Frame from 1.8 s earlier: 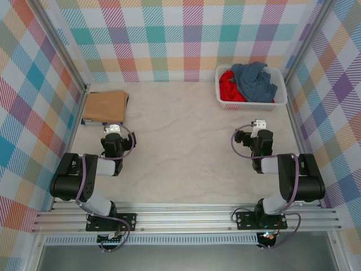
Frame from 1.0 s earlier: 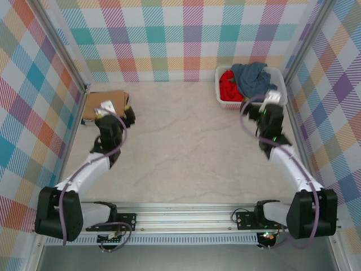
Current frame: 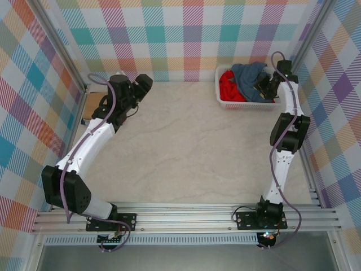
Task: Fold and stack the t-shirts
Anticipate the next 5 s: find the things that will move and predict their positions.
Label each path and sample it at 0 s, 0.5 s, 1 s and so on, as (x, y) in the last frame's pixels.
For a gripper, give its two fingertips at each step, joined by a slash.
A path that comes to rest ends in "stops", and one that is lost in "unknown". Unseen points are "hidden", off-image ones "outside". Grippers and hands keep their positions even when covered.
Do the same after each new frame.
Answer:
blue t-shirt: (254, 82) (253, 82) (259, 76) (210, 80) (193, 107) (184, 138) (179, 144) (178, 134) (184, 116) (194, 96) (182, 130)
robot's left gripper: (139, 92)/(149, 80) (147, 100)/(156, 92) (148, 97)/(157, 89) (140, 102)/(152, 95) (127, 117)/(137, 110) (151, 154)/(161, 148) (163, 151)/(163, 151) (164, 124)/(164, 124) (159, 71)/(159, 71) (152, 50)/(153, 50) (128, 104)/(129, 104)
robot's right gripper: (255, 88)/(261, 94) (254, 89)/(254, 89) (262, 52)/(262, 52) (219, 35)/(219, 35) (197, 131)/(197, 131) (216, 151)/(225, 156) (209, 147)/(214, 150) (212, 131)/(212, 131) (240, 75)/(240, 75) (245, 57)/(245, 57) (176, 154)/(177, 154)

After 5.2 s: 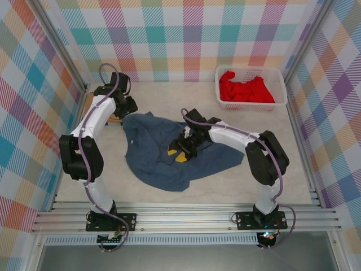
blue t-shirt: (175, 152) (176, 151) (174, 146) (173, 143) (172, 140) (172, 140) (172, 140) (172, 145) (170, 145) (169, 145) (173, 145)
robot's left gripper: (126, 113)/(133, 110) (147, 159)/(155, 155) (142, 165)/(149, 161) (131, 134)/(140, 131) (144, 179)/(151, 171) (154, 169)/(155, 169) (140, 162)/(140, 162) (134, 169)/(134, 169) (130, 170)/(130, 170) (127, 170)/(127, 170) (127, 170)/(127, 170)
robot's right gripper: (170, 153)/(176, 159) (220, 136)/(226, 142) (226, 150)/(231, 154) (227, 142)/(232, 145) (226, 159)/(231, 163) (230, 161)/(230, 161) (236, 151)/(236, 151) (226, 157)/(233, 161) (230, 163)/(234, 165) (209, 152)/(214, 154) (230, 158)/(237, 163)

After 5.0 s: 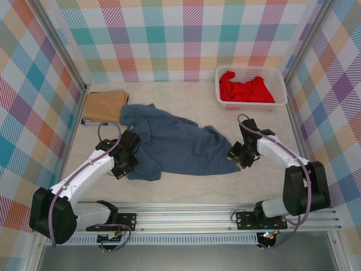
blue t-shirt: (173, 145) (173, 145) (171, 145) (169, 145) (169, 145) (175, 124) (175, 98) (166, 111) (164, 64) (166, 98) (169, 127)
robot's left gripper: (127, 170)/(127, 170) (128, 171)/(128, 170) (134, 180)/(134, 180) (138, 193)/(145, 189) (143, 194)/(143, 194) (139, 104)/(139, 104) (88, 48)/(88, 48) (85, 17)/(85, 17) (77, 1)/(77, 1) (123, 102)/(123, 102) (144, 175)/(144, 175)
robot's right gripper: (230, 159)/(237, 164) (236, 170)/(242, 174) (240, 163)/(241, 163) (241, 158)/(241, 158) (240, 157)/(240, 157) (242, 97)/(242, 97) (266, 64)/(266, 64) (247, 37)/(247, 37) (252, 14)/(252, 14) (235, 99)/(235, 99) (234, 159)/(234, 159)

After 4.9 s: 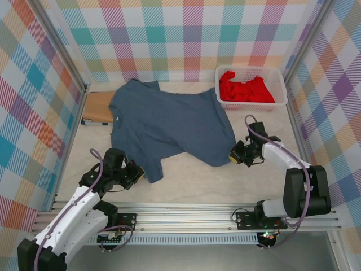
blue t-shirt: (168, 125) (172, 132) (175, 138) (177, 143) (179, 144) stops
robot's left gripper: (144, 174)/(144, 174) (140, 183)/(140, 183) (149, 185)/(149, 185) (146, 190)/(146, 190) (136, 185)/(136, 185) (136, 185)/(136, 185) (132, 182)/(139, 178) (154, 111)/(155, 110) (166, 95)/(167, 95) (172, 96)/(172, 95) (179, 97)/(180, 96)
robot's right gripper: (231, 158)/(231, 158) (240, 165)/(240, 165) (246, 177)/(246, 177) (247, 187)/(247, 187) (240, 188)/(240, 188) (245, 185)/(245, 185) (240, 175)/(248, 181) (225, 152)/(226, 153) (220, 142)/(220, 142) stops

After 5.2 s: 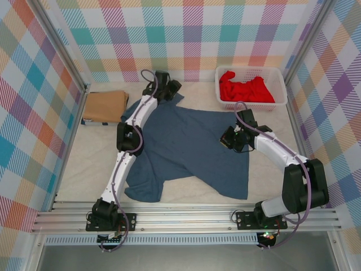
blue t-shirt: (180, 145) (180, 145) (180, 145) (180, 145) (180, 145) (180, 145) (181, 144) (181, 142) (181, 141) (180, 140) (180, 137)
robot's left gripper: (174, 92)/(178, 86) (140, 103)/(143, 101) (128, 201)/(132, 199) (121, 193)/(124, 188) (128, 198)/(133, 193) (136, 192)/(142, 188) (143, 180)/(143, 180) (138, 164)/(138, 164) (130, 161)/(130, 161) (130, 153)/(130, 153) (129, 128)/(129, 128)
robot's right gripper: (222, 142)/(222, 142) (240, 148)/(242, 151) (239, 184)/(243, 189) (239, 186)/(243, 191) (237, 185)/(243, 192) (238, 186)/(245, 194) (237, 186)/(239, 189) (240, 178)/(247, 187) (237, 193)/(244, 201) (236, 188)/(236, 189) (237, 152)/(237, 152)

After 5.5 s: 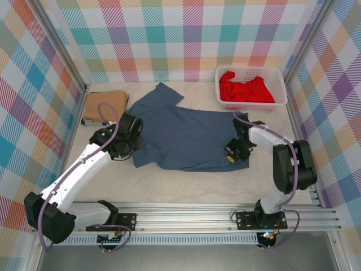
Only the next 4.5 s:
blue t-shirt: (180, 134) (180, 134) (180, 133) (176, 124) (165, 106) (161, 122) (176, 142) (176, 143) (175, 145) (170, 153)
robot's left gripper: (134, 143)/(134, 143) (136, 146)/(136, 146) (136, 146)/(136, 146) (132, 114)/(132, 114) (81, 79)/(81, 79) (91, 25)/(91, 25) (132, 77)/(140, 71) (141, 122)/(146, 118) (140, 146)/(144, 144) (133, 133)/(138, 130)
robot's right gripper: (230, 159)/(230, 159) (233, 154)/(239, 159) (233, 155)/(236, 158) (240, 115)/(240, 115) (273, 87)/(273, 87) (272, 68)/(273, 68) (234, 99)/(241, 106) (228, 141)/(235, 147) (226, 155)/(233, 161) (225, 157)/(232, 162)

